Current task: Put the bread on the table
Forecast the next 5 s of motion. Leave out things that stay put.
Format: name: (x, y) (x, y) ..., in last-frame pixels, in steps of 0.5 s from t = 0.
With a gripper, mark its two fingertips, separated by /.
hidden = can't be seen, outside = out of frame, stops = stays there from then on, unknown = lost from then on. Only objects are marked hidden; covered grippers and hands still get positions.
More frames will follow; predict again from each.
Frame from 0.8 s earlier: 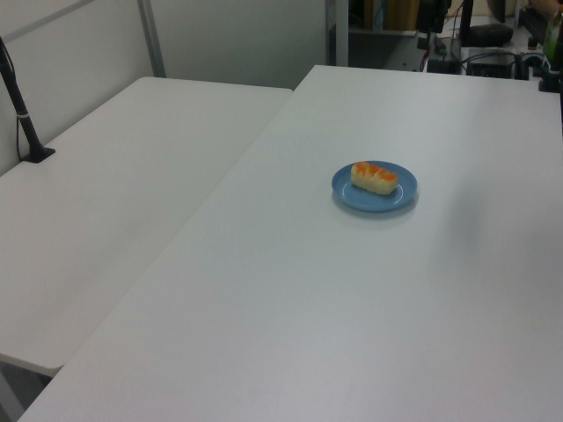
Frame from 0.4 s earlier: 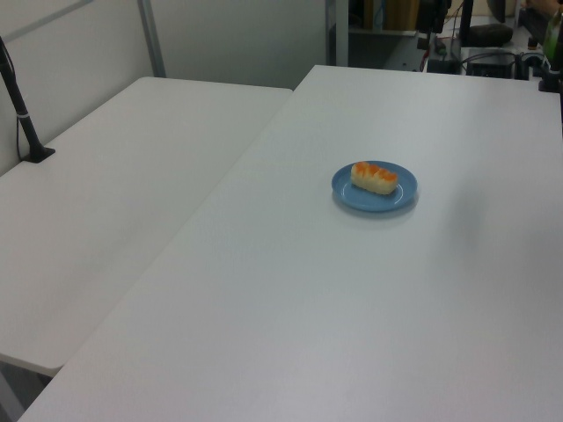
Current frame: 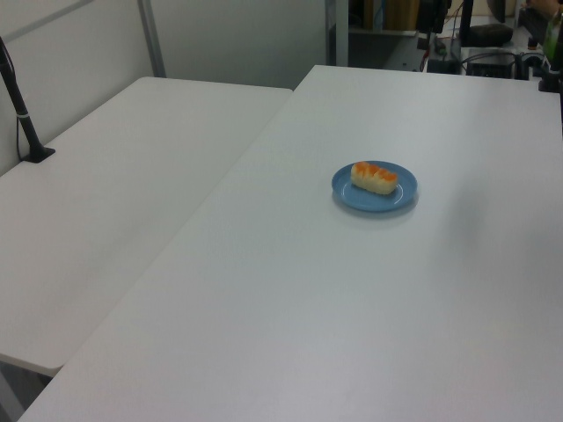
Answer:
golden bread roll: (374, 178) (374, 178) (374, 178) (374, 178) (374, 178) (374, 178) (370, 180) (361, 172) (355, 205) (351, 234) (350, 237)
gripper: (436, 34)/(423, 50) (436, 34)/(423, 50) (436, 37)/(422, 53) (423, 65)/(410, 81) (396, 125)/(382, 141) (390, 158)/(373, 174) (384, 184)/(374, 196) (377, 165)/(369, 174) (371, 206)/(369, 219) (364, 234)/(363, 249) (362, 220)/(359, 244)

